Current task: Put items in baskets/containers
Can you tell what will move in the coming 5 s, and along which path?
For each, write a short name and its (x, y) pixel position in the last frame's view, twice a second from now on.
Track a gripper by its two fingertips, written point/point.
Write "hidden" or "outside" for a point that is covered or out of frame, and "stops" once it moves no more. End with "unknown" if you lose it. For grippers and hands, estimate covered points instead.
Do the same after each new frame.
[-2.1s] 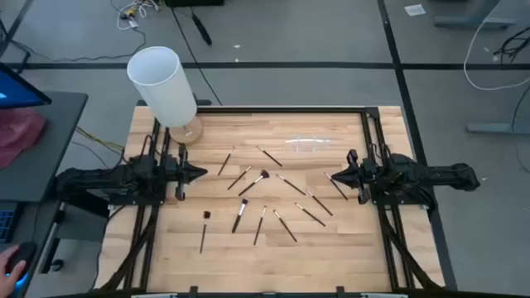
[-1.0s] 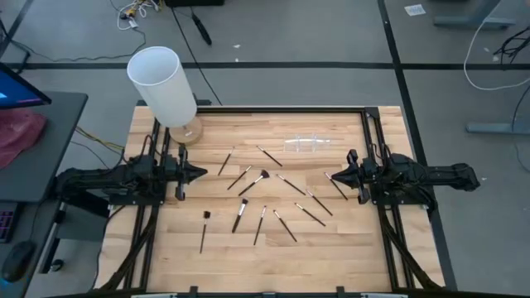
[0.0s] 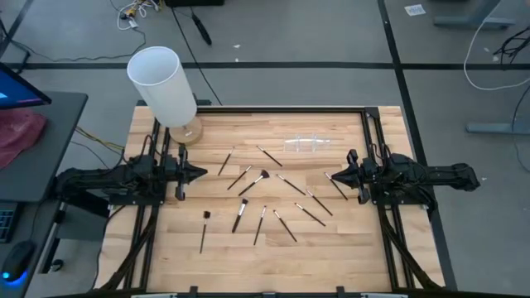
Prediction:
robot's right gripper: (332, 178)/(332, 176) (338, 171)/(338, 170) (326, 178)/(326, 177) (328, 174)/(329, 171) (330, 177)/(334, 171) (327, 178)/(331, 173) (327, 179)/(328, 178) (321, 182)/(321, 182) (315, 178)/(315, 178) (316, 187)/(317, 184) (322, 191)/(325, 185)

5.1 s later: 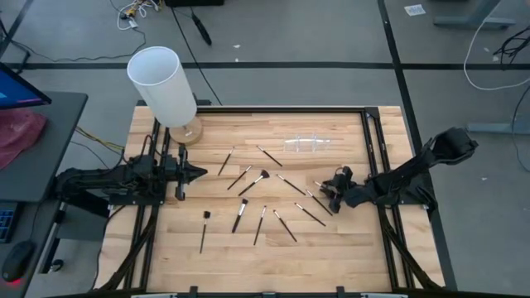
thin black makeup brush: (328, 191) (330, 190) (327, 188) (322, 186) (314, 185) (299, 183) (287, 186) (285, 189) (284, 185) (287, 161) (290, 136)
robot's left gripper: (208, 171)/(208, 172) (208, 171)/(208, 172) (208, 171)/(208, 172) (211, 168)/(211, 169) (226, 173)/(226, 173) (256, 173)/(254, 185) (276, 180)/(272, 193) (280, 186)/(278, 195) (279, 192)/(279, 193) (288, 170)/(288, 171) (289, 128)/(289, 129)
robot's right gripper: (323, 190)/(325, 184) (325, 185)/(327, 183) (325, 184)/(325, 184) (318, 184)/(318, 184) (304, 179)/(304, 178) (288, 179)/(288, 178) (279, 187)/(279, 186) (278, 189)/(278, 188) (278, 190)/(278, 186) (306, 174)/(314, 165) (302, 184)/(309, 175)

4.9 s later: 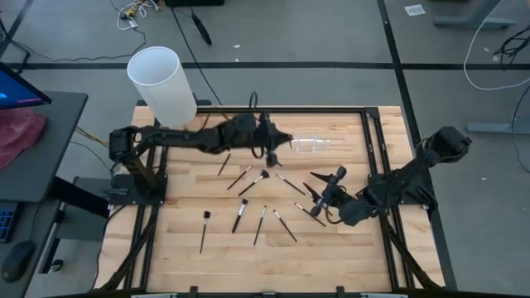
thin black makeup brush: (291, 138) (289, 128) (286, 128) (288, 132) (290, 137) stops
robot's left gripper: (291, 135)/(292, 136) (291, 125)/(291, 126) (289, 125)/(289, 126) (290, 128)/(291, 130) (293, 132)/(293, 133) (291, 131)/(292, 134) (288, 126)/(291, 133) (270, 138)/(271, 144) (254, 170)/(254, 175) (256, 174)/(257, 179) (257, 176)/(257, 181)
robot's right gripper: (303, 183)/(310, 173) (300, 182)/(307, 173) (300, 183)/(306, 173) (300, 183)/(306, 173) (300, 183)/(306, 173) (300, 182)/(306, 173) (299, 183)/(306, 173) (299, 191)/(304, 181) (291, 195)/(295, 186) (284, 185)/(287, 177) (284, 182)/(286, 178)

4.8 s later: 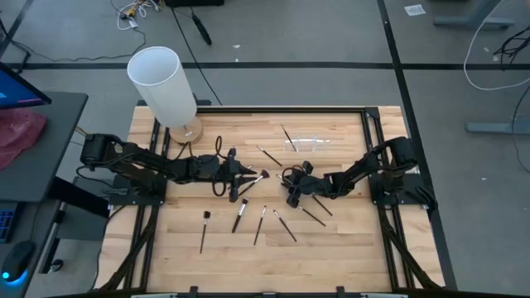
thin black makeup brush: (291, 185) (292, 183) (295, 180) (290, 173) (288, 183) (287, 188) (287, 189) (287, 191) (286, 194) (287, 197) (288, 200)
thin black makeup brush: (320, 203) (322, 202) (329, 210) (329, 210) (329, 210) (329, 210) (329, 210) (329, 210) (329, 210) hidden hidden
robot's left gripper: (257, 174)/(257, 179) (257, 176)/(257, 181) (257, 176)/(257, 181) (259, 180)/(258, 185) (276, 185)/(275, 190) (287, 188)/(283, 202) (286, 191)/(285, 196) (286, 194)/(286, 195) (286, 195)/(284, 202) (285, 195)/(284, 197) (285, 201)/(285, 201)
robot's right gripper: (283, 183)/(286, 177) (286, 181)/(286, 180) (284, 176)/(284, 176) (278, 168)/(278, 168) (276, 184)/(276, 183) (275, 189)/(275, 188) (275, 191)/(275, 191) (274, 193)/(274, 192) (275, 196)/(275, 196) (276, 195)/(276, 195) (277, 200)/(277, 199)

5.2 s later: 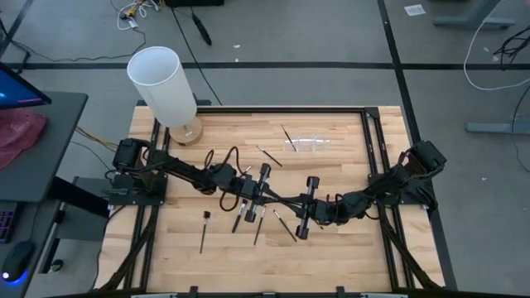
thin black makeup brush: (288, 201) (291, 209) (290, 206) (291, 208) (291, 212) (290, 216) (285, 218) (281, 210) (281, 212) (284, 208) (285, 196)
robot's left gripper: (285, 202)/(285, 202) (285, 202)/(283, 209) (286, 195)/(283, 209) (291, 200)/(290, 212) (290, 200)/(291, 210) (291, 205)/(291, 216) (294, 198)/(290, 211) (295, 201)/(289, 212) (291, 206)/(290, 208) (291, 209)/(291, 210) (291, 184)/(291, 185)
robot's right gripper: (279, 201)/(279, 200) (284, 210)/(284, 210) (283, 208)/(283, 208) (286, 209)/(286, 209) (288, 215)/(288, 214) (284, 223)/(284, 223) (280, 222)/(280, 222) (275, 213)/(275, 213) (276, 218)/(276, 217) (274, 212)/(274, 211) (293, 201)/(300, 189)

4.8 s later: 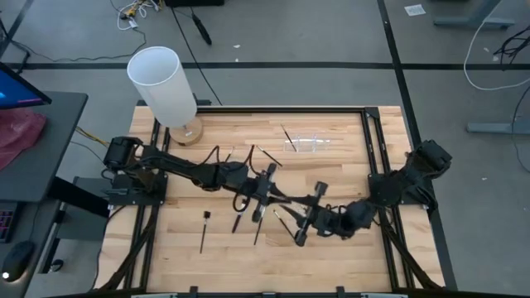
thin black makeup brush: (286, 201) (285, 188) (284, 175) (284, 177) (284, 177) (290, 173) (311, 151) (327, 127) (326, 131) (325, 131) (324, 137)
robot's left gripper: (292, 197)/(292, 197) (286, 178)/(286, 179) (285, 176)/(285, 177) (284, 177)/(284, 178) (284, 177)/(284, 177) (284, 178)/(284, 180) (284, 177)/(285, 188) stops
robot's right gripper: (282, 207)/(286, 199) (293, 193)/(300, 181) (280, 181)/(284, 172) (283, 192)/(286, 184) (281, 181)/(286, 170) (283, 175)/(283, 174) (308, 147)/(308, 146) (328, 122)/(328, 122) (322, 129)/(322, 129) (320, 131)/(321, 130) (319, 132)/(321, 132)

